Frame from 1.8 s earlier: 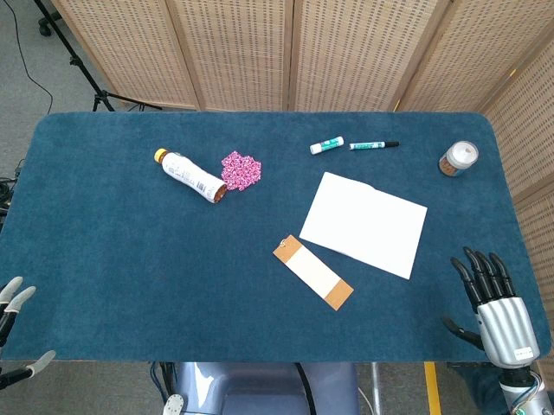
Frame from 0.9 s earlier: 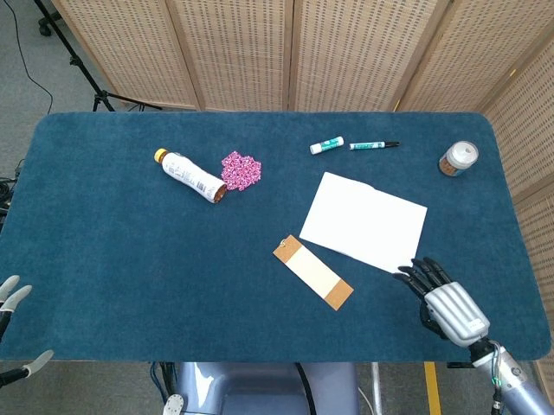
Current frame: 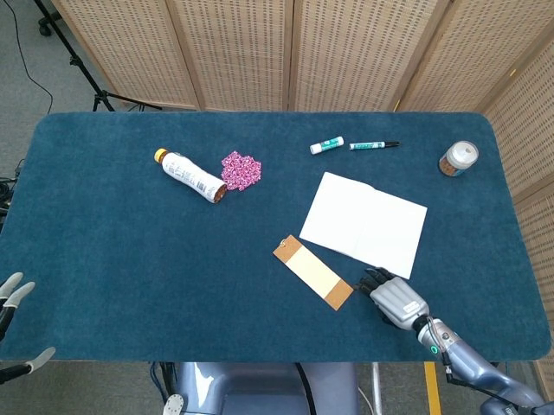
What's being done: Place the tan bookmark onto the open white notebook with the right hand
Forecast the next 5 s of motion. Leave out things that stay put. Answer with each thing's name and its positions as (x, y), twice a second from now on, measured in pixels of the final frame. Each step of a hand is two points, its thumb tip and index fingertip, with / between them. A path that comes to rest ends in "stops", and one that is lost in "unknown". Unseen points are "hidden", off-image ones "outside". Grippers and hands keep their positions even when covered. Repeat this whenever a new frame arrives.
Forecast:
tan bookmark with tassel: (313, 272) (313, 272) (304, 274) (292, 277) (280, 278) (271, 278) (268, 276) (268, 276) (268, 276) (270, 279) (289, 280)
right robot hand: (383, 315)/(355, 287) (378, 317)/(353, 293) (359, 326)/(335, 303) (337, 332)/(311, 311) (311, 332)/(285, 313) (289, 328)/(264, 311) (273, 305)/(248, 283) (264, 273)/(244, 250) (267, 262)/(254, 240) (275, 266)/(263, 247) (304, 268)/(294, 249)

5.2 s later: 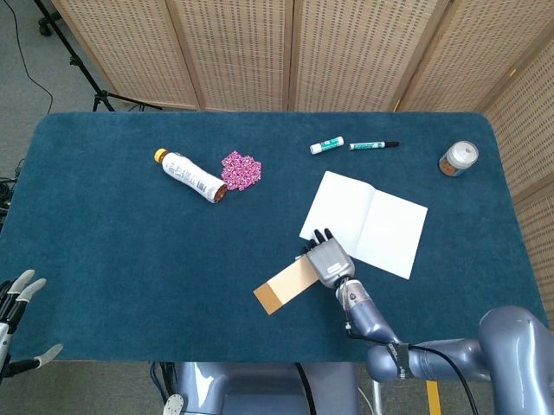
tan bookmark with tassel: (295, 280) (298, 292) (298, 292) (298, 292) (298, 292) (298, 292) (298, 292) (298, 293) (299, 291) (306, 256) (339, 198)
left robot hand: (61, 346)/(45, 280) (63, 346)/(48, 281) (64, 345)/(48, 280) (64, 345)/(48, 279) (63, 344)/(49, 279) (65, 344)/(50, 279) (66, 345)/(52, 280) (66, 345)/(51, 279) (66, 345)/(53, 279) (67, 344)/(54, 278) (73, 339)/(60, 275)
right robot hand: (313, 269)/(305, 250) (315, 281)/(302, 262) (304, 290)/(285, 269) (299, 296)/(279, 275) (298, 296)/(281, 277) (296, 296)/(280, 278) (296, 296)/(281, 278) (296, 296)/(281, 279) (295, 292)/(282, 276) (301, 258)/(287, 242) (332, 200)/(317, 184)

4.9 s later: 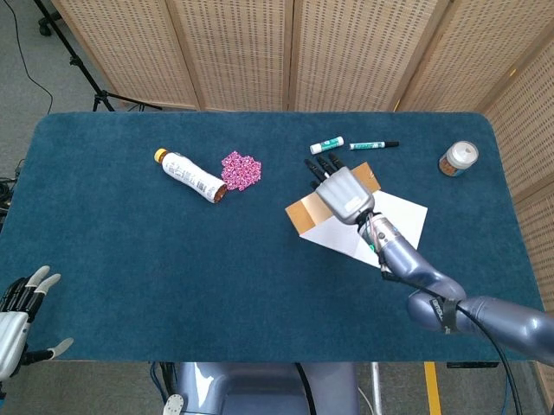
tan bookmark with tassel: (333, 198) (375, 197) (390, 207) (390, 216) (390, 223) (388, 227) (379, 227) stops
left robot hand: (72, 340)/(60, 276) (77, 334)/(65, 271) (81, 332)/(70, 270) (83, 333)/(73, 271) (85, 334)/(75, 272) (86, 335)/(76, 272) (86, 335)/(77, 272) (86, 335)/(76, 272) (82, 336)/(71, 272) stops
right robot hand: (327, 201)/(312, 184) (366, 199)/(351, 185) (379, 210)/(365, 199) (379, 222)/(365, 212) (377, 230)/(364, 221) (377, 234)/(364, 226) (375, 234)/(361, 223) (378, 231)/(359, 214) (385, 239)/(358, 215) (383, 243)/(360, 207) (391, 237)/(373, 201)

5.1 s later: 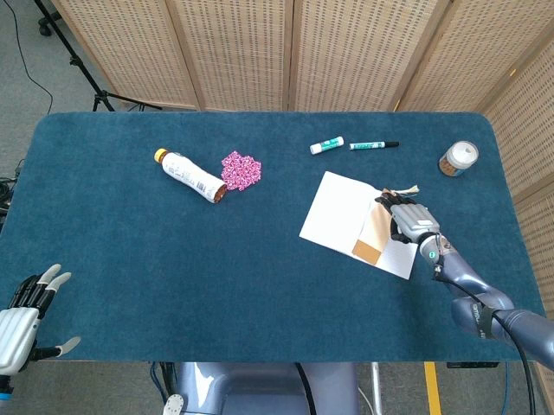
right robot hand: (393, 236)/(376, 200) (399, 240)/(382, 205) (401, 243)/(383, 208) (397, 245)/(379, 209) (395, 246)/(376, 209) (401, 247)/(380, 211) (403, 247)/(379, 212) (401, 245)/(377, 210) (399, 244)/(376, 209) (399, 242)/(376, 207) (389, 223)/(370, 192)

